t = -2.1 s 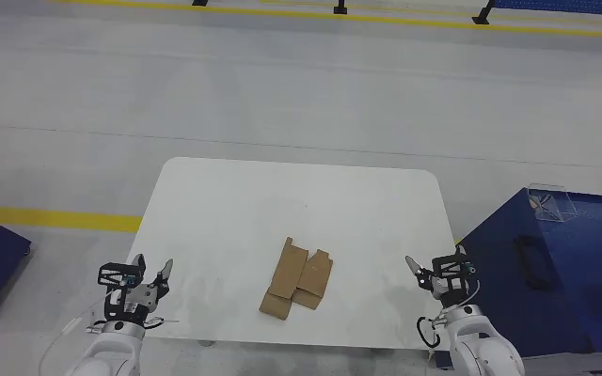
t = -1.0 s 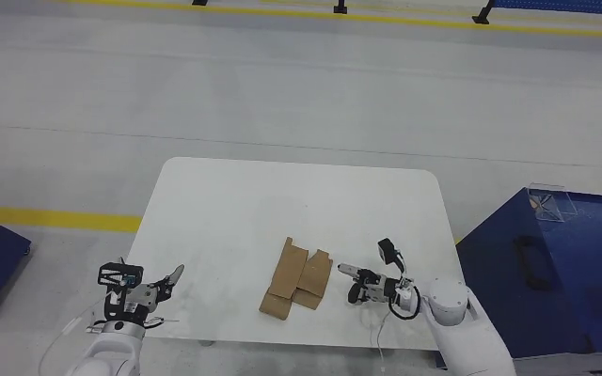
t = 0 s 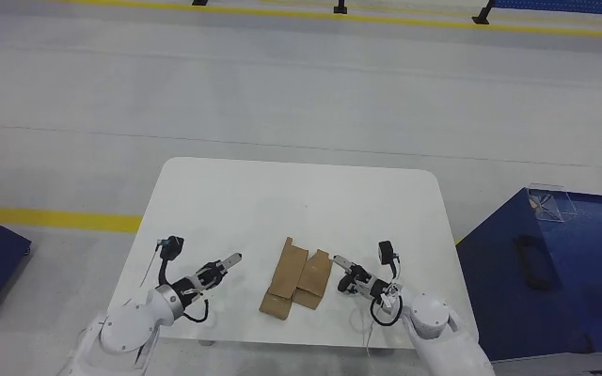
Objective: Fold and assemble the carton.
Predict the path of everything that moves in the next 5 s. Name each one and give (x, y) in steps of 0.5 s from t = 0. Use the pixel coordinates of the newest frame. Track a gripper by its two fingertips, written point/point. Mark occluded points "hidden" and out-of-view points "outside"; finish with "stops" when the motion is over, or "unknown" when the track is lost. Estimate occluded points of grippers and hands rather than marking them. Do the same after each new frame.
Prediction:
brown cardboard carton: (296, 278) (296, 278) (293, 277) (293, 277) (293, 277) (295, 278) (298, 277) (298, 275) (305, 265) (316, 250) (332, 244)
robot's left gripper: (217, 271)/(241, 254) (246, 257)/(259, 236) (254, 263)/(267, 238) (259, 266)/(273, 242) (266, 268)/(285, 246) (268, 271)/(287, 248) (270, 272)/(289, 249) (270, 272)/(287, 249) (239, 257)/(255, 237) (216, 259)/(230, 233) (216, 259)/(230, 233)
robot's right gripper: (335, 256)/(340, 282) (325, 259)/(335, 282) (318, 262)/(327, 283) (327, 257)/(333, 275) (342, 250)/(343, 276) (327, 262)/(332, 287) (311, 265)/(320, 285) (313, 259)/(318, 274) (316, 256)/(316, 257) (353, 245)/(352, 245) (353, 246)/(352, 246)

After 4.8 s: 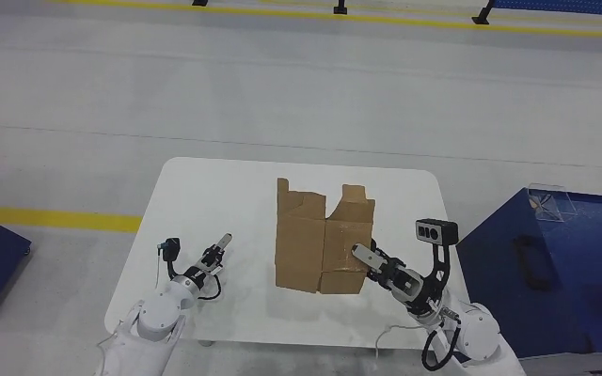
brown cardboard carton: (323, 242) (345, 247) (372, 249) (391, 240) (354, 243) (456, 234) (458, 226) (461, 219) (459, 210) (431, 227) (433, 260)
robot's right gripper: (353, 246)/(352, 246) (353, 246)/(352, 246) (425, 237)/(424, 237) (354, 261)/(354, 261) (345, 254)/(346, 254) (471, 240)/(470, 240) (426, 261)/(425, 261) (454, 253)/(454, 252) (522, 236)/(523, 235) (436, 278)/(437, 278) (419, 297)/(420, 296)

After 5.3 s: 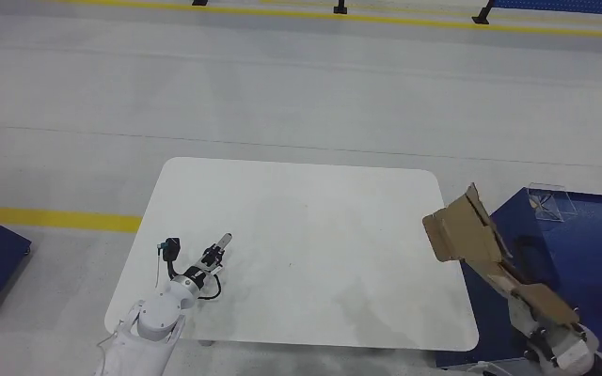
brown cardboard carton: (491, 257) (410, 230) (441, 228) (473, 226) (488, 227) (441, 242) (393, 256) (359, 269) (320, 288) (298, 296) (286, 274)
robot's left gripper: (216, 259)/(230, 233) (216, 259)/(230, 233) (216, 259)/(230, 233) (216, 259)/(230, 233) (216, 259)/(230, 233) (216, 259)/(230, 233) (216, 259)/(230, 233) (238, 265)/(237, 228) (278, 306)/(275, 270) (289, 301)/(288, 291) (284, 280)/(284, 280)
robot's right gripper: (515, 293)/(516, 292) (438, 253)/(438, 253) (416, 260)/(415, 260) (500, 224)/(499, 224) (454, 237)/(454, 238) (428, 236)/(428, 237) (418, 259)/(417, 260) (392, 261)/(391, 262) (339, 284)/(339, 284) (317, 285)/(316, 286) (346, 265)/(327, 282)

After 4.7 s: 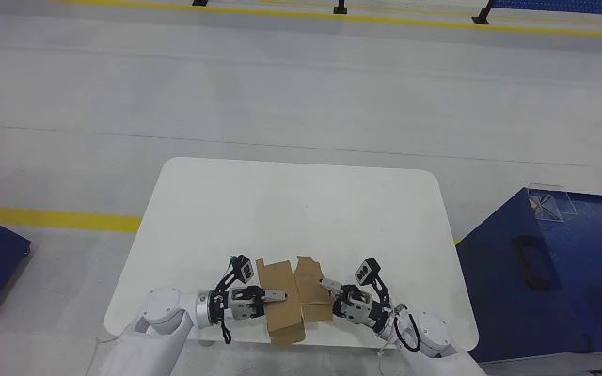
brown cardboard carton: (293, 298) (289, 265) (309, 263) (314, 277) (315, 282) (310, 278) (319, 269) (314, 300) (309, 331) (309, 338) (308, 337)
robot's left gripper: (288, 296)/(288, 296) (280, 260)/(280, 260) (299, 267)/(299, 267) (301, 279)/(300, 279) (301, 282)/(300, 281) (301, 274)/(286, 267) (285, 258)/(238, 238) (272, 261)/(211, 242) (292, 290)/(249, 256) (302, 305)/(273, 258) (298, 298)/(272, 256)
robot's right gripper: (321, 278)/(313, 293) (372, 289)/(351, 277) (358, 331)/(357, 293) (343, 319)/(344, 290) (330, 312)/(330, 295) (325, 293)/(325, 293) (333, 286)/(333, 286) (334, 320)/(335, 320) (327, 352)/(327, 351) (327, 341)/(327, 341) (325, 341)/(325, 341)

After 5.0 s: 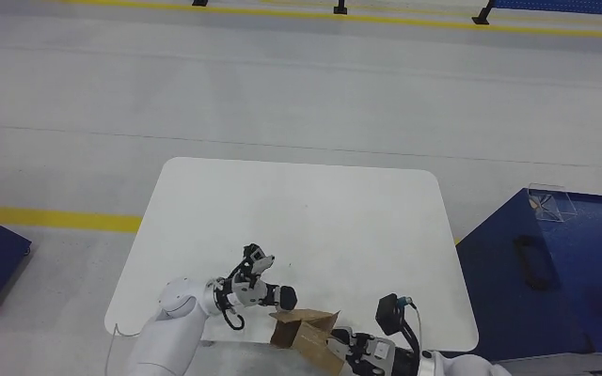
brown cardboard carton: (308, 337) (323, 316) (317, 321) (309, 323) (312, 318) (310, 299) (315, 269) (325, 249) (335, 261) (333, 257) (328, 255)
robot's left gripper: (298, 298)/(272, 256) (263, 291)/(282, 294) (263, 299)/(299, 307) (268, 299)/(305, 308) (296, 307)/(299, 308) (304, 283)/(304, 282) (308, 283)/(308, 283) (327, 271)/(327, 270) (335, 277)/(335, 276) (333, 275)/(333, 275) (329, 273)/(329, 273)
robot's right gripper: (325, 341)/(325, 341) (341, 317)/(341, 316) (333, 323)/(333, 322) (326, 324)/(326, 324) (329, 321)/(329, 321) (369, 283)/(369, 276) (388, 271)/(382, 268) (387, 247)/(398, 257) (369, 258)/(403, 259) (345, 276)/(381, 272) (351, 275)/(387, 268)

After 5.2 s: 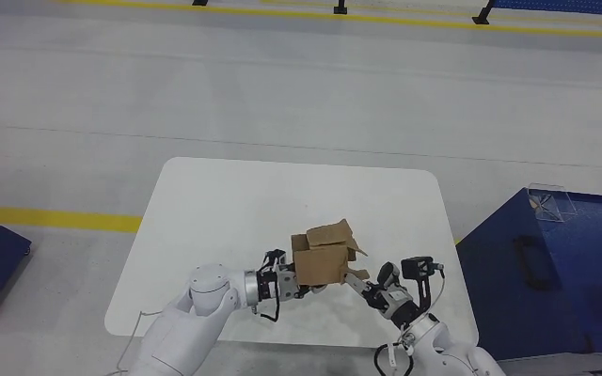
brown cardboard carton: (325, 255) (336, 271) (340, 274) (335, 273) (332, 274) (333, 278) (335, 281) (326, 270) (324, 266) (329, 270) (335, 275)
robot's left gripper: (329, 275)/(329, 274) (335, 288)/(335, 287) (340, 295)/(340, 294) (336, 291)/(336, 291) (334, 294)/(333, 293) (332, 293)/(332, 292) (334, 295)/(334, 295) (331, 289)/(331, 289) (322, 275)/(322, 274) (326, 276)/(326, 276) (332, 283)/(333, 283)
robot's right gripper: (345, 276)/(382, 268) (363, 263)/(400, 262) (356, 261)/(397, 259) (358, 264)/(399, 261) (357, 260)/(399, 257) (367, 261)/(401, 257) (346, 271)/(383, 266) (349, 267)/(385, 263) (349, 272)/(384, 268) (346, 260)/(386, 256) (358, 237)/(402, 236)

